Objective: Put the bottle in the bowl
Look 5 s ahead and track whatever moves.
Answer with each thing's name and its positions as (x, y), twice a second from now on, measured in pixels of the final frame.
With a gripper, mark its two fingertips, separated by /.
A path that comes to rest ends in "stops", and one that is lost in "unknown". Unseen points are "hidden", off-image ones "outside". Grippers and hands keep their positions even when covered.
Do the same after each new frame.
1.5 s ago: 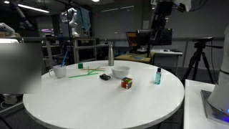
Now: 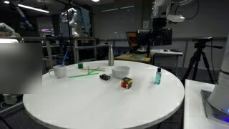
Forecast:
gripper: (158, 45)/(152, 47) (159, 52)/(151, 54) (162, 57)/(152, 59) (162, 59)/(149, 60) (158, 58)/(143, 57) (160, 62)/(146, 59) (162, 62)/(147, 60) (160, 61)/(145, 59) (158, 59)/(142, 57) stops

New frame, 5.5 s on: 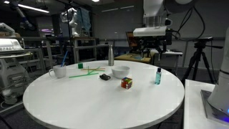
gripper: (158, 60)/(143, 58) (158, 59)/(144, 57) (159, 60)/(145, 58) (161, 61)/(147, 60) (162, 62)/(148, 62) (162, 65)/(148, 65) (161, 69)/(148, 69) (163, 71)/(150, 71) (165, 73)/(152, 73) (166, 75)/(153, 75) (164, 77)/(156, 77)

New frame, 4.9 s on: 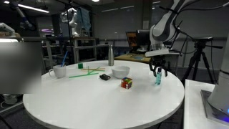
small teal bottle with black cap: (159, 77) (161, 77) (159, 75) (154, 64) (150, 56) (144, 55) (138, 54) (133, 54) (129, 55) (124, 57) (123, 60)
gripper: (165, 77)/(155, 77) (163, 78)/(158, 78) (161, 76)/(156, 76) (156, 66)/(151, 66) (152, 57)/(147, 57) (147, 55)/(142, 54) (141, 54)/(136, 54) (134, 56)/(130, 56) (130, 56)/(126, 57) (127, 58)/(123, 58) (125, 61)/(121, 61)

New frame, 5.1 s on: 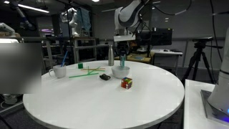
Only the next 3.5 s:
small teal bottle with black cap: (123, 61) (123, 63) (124, 65) (125, 67) (121, 68) (119, 69) stops
gripper: (125, 61)/(121, 61) (126, 64)/(122, 64) (127, 66)/(123, 66) (128, 68)/(124, 68) (129, 68)/(123, 69) (131, 66)/(120, 68) (130, 64)/(119, 65) (126, 54)/(114, 54)

